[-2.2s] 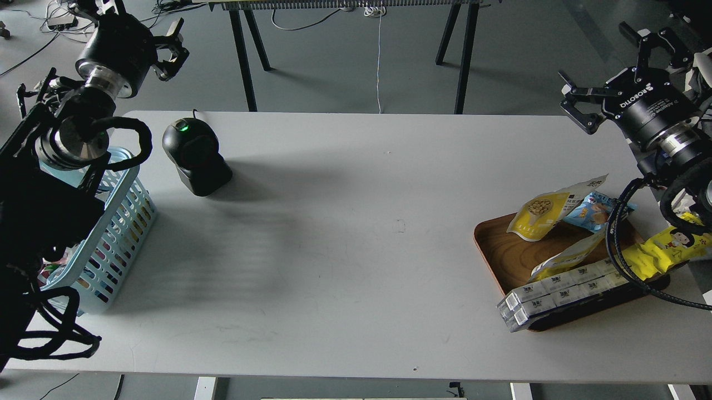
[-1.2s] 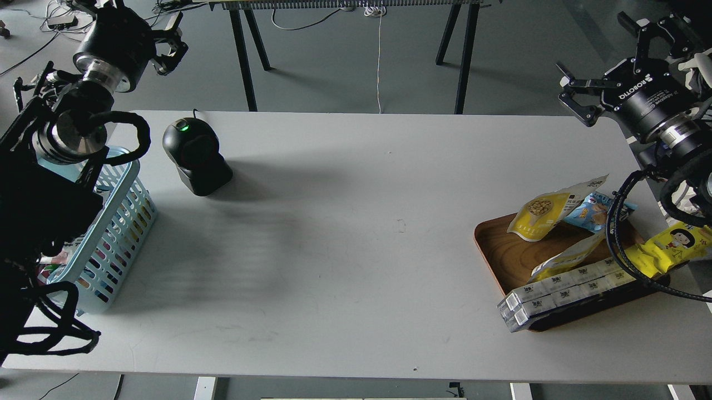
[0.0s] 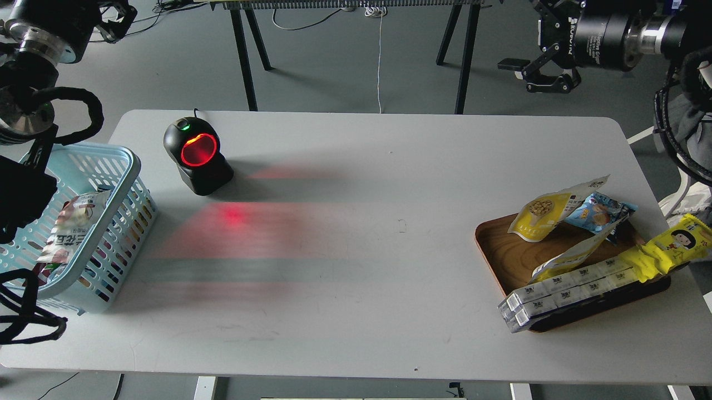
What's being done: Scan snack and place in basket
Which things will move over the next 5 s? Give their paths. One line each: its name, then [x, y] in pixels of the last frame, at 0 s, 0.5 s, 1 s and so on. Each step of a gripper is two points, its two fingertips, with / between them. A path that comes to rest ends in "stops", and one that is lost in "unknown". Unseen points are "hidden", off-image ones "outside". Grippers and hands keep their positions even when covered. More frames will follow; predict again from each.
yellow and white snack pouch: [553, 208] [553, 208] [553, 208] [553, 208] [549, 207] [538, 203] [534, 199] [521, 161] [464, 151] [403, 144] [348, 174]
yellow and white snack pouch: [572, 253] [572, 253] [572, 253] [571, 253] [566, 248] [562, 242] [575, 249] stops
robot's right gripper: outside/[502, 62] [556, 102]/[589, 153] [563, 124]/[589, 176] [573, 159]/[591, 204] [567, 181]/[572, 194] [546, 171]/[547, 173] [543, 167]/[543, 167] [537, 132]/[537, 132] [495, 108]/[495, 109] [409, 109]/[409, 109] [336, 152]/[336, 152]

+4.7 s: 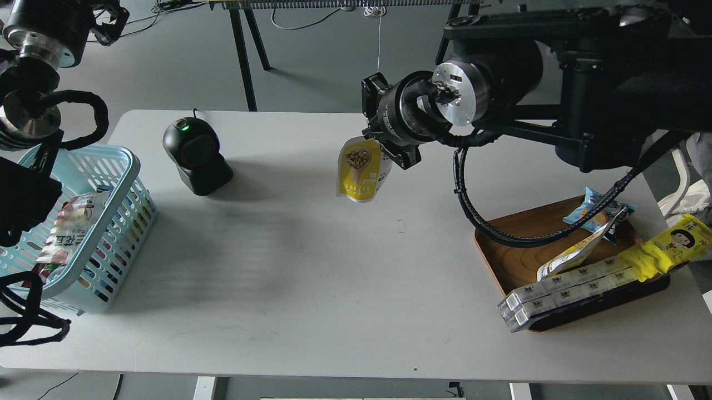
yellow and white snack pouch: [364, 167] [332, 182] [341, 173] stops
robot's left gripper: outside outside outside outside outside outside outside outside outside/[83, 15] [203, 114]/[158, 94] [329, 156]/[292, 115]
robot's right gripper: [370, 132]/[370, 132] [332, 154]/[332, 154] [348, 146]/[348, 146] [351, 152]/[351, 153] [343, 149]/[351, 173] [332, 117]/[348, 168] [374, 26]/[375, 89] [539, 29]/[508, 82] [602, 53]/[556, 94] [597, 64]/[552, 104] [599, 65]/[553, 105]

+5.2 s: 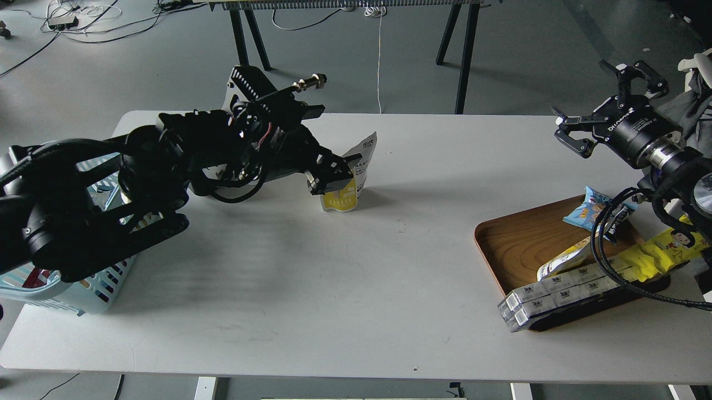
yellow and white snack pouch: [345, 178] [345, 178] [345, 177] [346, 176] [341, 162] [305, 156] [269, 175] [266, 186] [276, 170] [231, 143] [147, 112]
robot's left gripper: [356, 156]/[322, 114] [377, 160]/[344, 123] [355, 167]/[331, 144] [338, 158]/[338, 158] [333, 139]/[333, 139] [294, 129]/[294, 129] [254, 154]/[254, 154] [242, 171]/[242, 171] [258, 147]/[258, 147] [238, 135]/[238, 135] [202, 118]/[202, 118]
robot's right gripper: [598, 66]/[553, 105] [597, 65]/[551, 104] [592, 67]/[547, 106] [591, 68]/[546, 107] [591, 67]/[546, 106] [585, 68]/[540, 106] [584, 67]/[539, 106] stops

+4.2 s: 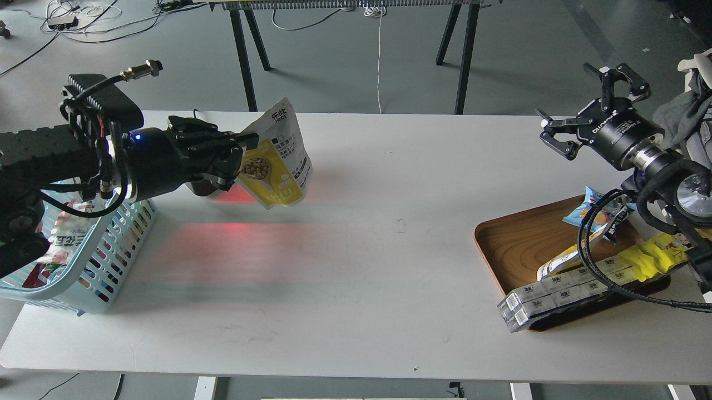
yellow and white snack pouch: [274, 159] [189, 128] [105, 96] [25, 94] [5, 172] [11, 219] [21, 242] stops
robot's left gripper: [247, 138]/[247, 138] [231, 137]/[231, 137] [142, 82]/[142, 82] outside outside outside outside outside outside outside/[170, 9] outside/[199, 43]
robot's right gripper: [582, 69]/[537, 108] [579, 69]/[534, 108] [580, 66]/[535, 105] [581, 63]/[536, 102] [581, 65]/[536, 104] [577, 68]/[533, 107] [571, 70]/[527, 109] [569, 65]/[525, 103] [569, 45]/[523, 86] [549, 26]/[505, 69] [575, 51]/[532, 96]

